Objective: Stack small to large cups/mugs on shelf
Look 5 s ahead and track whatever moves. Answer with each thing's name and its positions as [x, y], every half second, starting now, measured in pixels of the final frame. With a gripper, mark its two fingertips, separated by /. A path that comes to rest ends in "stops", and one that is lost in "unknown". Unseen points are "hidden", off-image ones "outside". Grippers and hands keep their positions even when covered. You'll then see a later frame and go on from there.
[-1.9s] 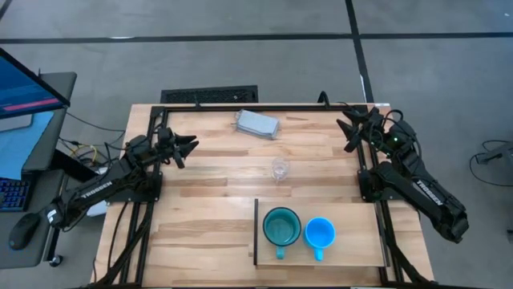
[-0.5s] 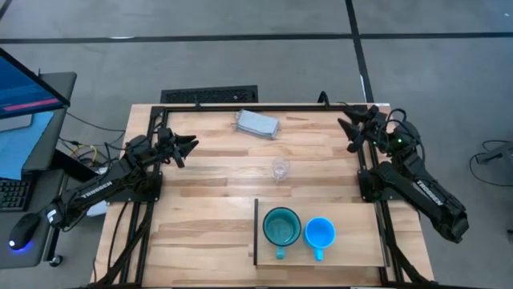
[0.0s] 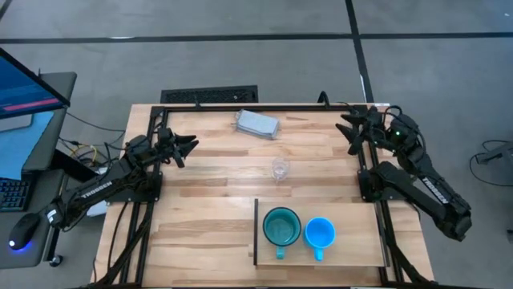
robot's right gripper: [336, 124]/[341, 115] [322, 140]/[325, 130] [306, 151]/[308, 141] [296, 155]/[297, 146] [289, 161]/[290, 154] [285, 161]/[285, 154] stops

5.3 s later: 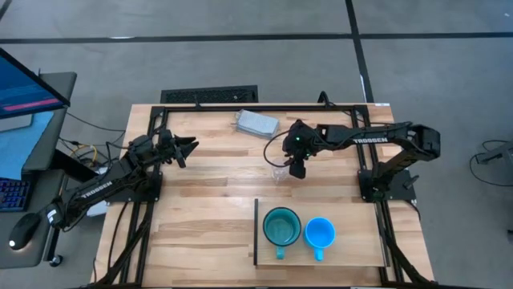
small clear plastic cup: [280, 169] [279, 172] [278, 173] [279, 174] [279, 171] [280, 154] [288, 137] [307, 139] [334, 160] [347, 185] [356, 211]
robot's right gripper: [284, 164]/[285, 156] [279, 165]/[279, 157] [280, 165]/[279, 161] [278, 163]/[278, 162] [279, 162]/[279, 162] [280, 147]/[280, 147] [286, 132]/[286, 132] [311, 126]/[311, 126] [335, 148]/[335, 148] [347, 174]/[347, 174] [362, 198]/[362, 198]

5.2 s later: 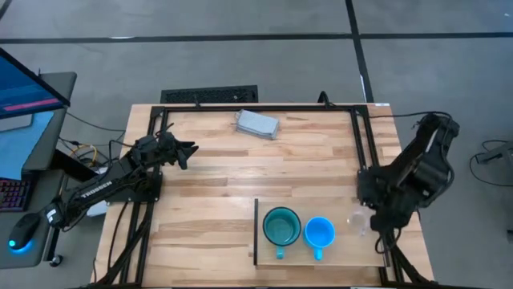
small clear plastic cup: [359, 222] [352, 234] [348, 241] [349, 240] [350, 238] stops
robot's right gripper: [362, 205]/[362, 205] [350, 220]/[350, 220] [348, 223]/[348, 223] [352, 221]/[352, 221] [351, 221]/[351, 221] [352, 223]/[352, 221] [352, 224]/[352, 220] [353, 225]/[352, 220] [355, 224]/[355, 218] [347, 191]/[347, 186] [357, 137]/[358, 132]

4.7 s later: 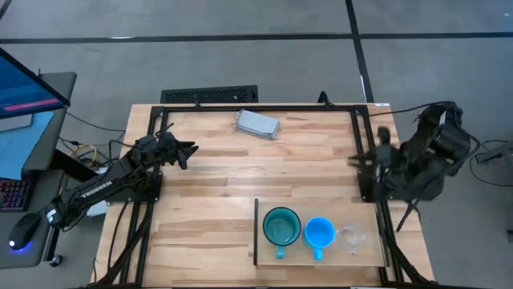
robot's left gripper: [195, 144]/[199, 148] [195, 143]/[198, 147] [190, 135]/[194, 138] [191, 136]/[195, 140] [196, 143]/[199, 146] [196, 142]/[199, 146] [194, 140]/[198, 145] [193, 139]/[197, 144] [192, 139]/[196, 144] [192, 138]/[195, 142] [189, 133]/[191, 136]
robot's right gripper: [348, 167]/[349, 161] [362, 124]/[364, 119] [360, 125]/[361, 121] [356, 136]/[358, 132] [325, 152]/[326, 148] [321, 140]/[322, 137] [327, 137]/[328, 135] [330, 136]/[331, 134] [326, 141]/[327, 139] stops

